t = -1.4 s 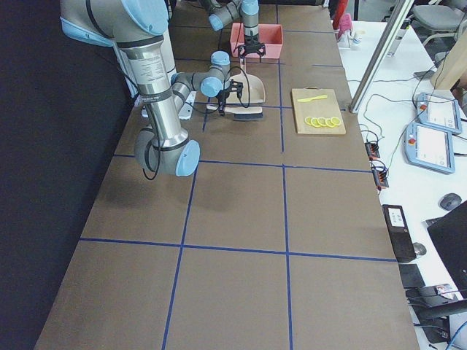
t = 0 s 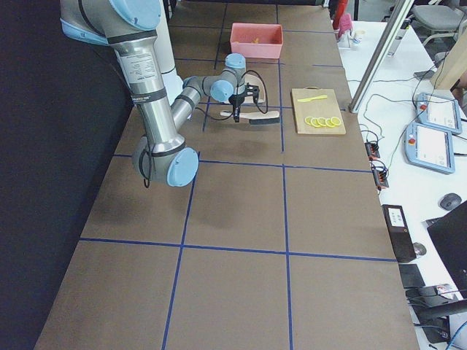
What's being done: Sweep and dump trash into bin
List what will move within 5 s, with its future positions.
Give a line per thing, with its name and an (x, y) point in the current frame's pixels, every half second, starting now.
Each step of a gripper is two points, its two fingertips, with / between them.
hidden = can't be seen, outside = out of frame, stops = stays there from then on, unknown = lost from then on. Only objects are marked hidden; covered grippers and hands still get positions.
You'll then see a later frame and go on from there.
beige hand brush with dark bristles: (254, 117) (257, 139) (260, 161) (255, 181) (247, 200) (243, 209) stops
robot's left gripper: outside/(265, 3) outside outside outside outside outside outside outside outside outside outside
robot's right gripper: (237, 119)/(237, 122) (242, 136)/(242, 140) (242, 164)/(243, 168) (230, 191)/(231, 196) (226, 206)/(226, 211) (223, 211)/(223, 216) (222, 209)/(221, 217) (225, 198)/(224, 217) (237, 203)/(239, 224) (253, 211)/(257, 235) (248, 218)/(249, 244)

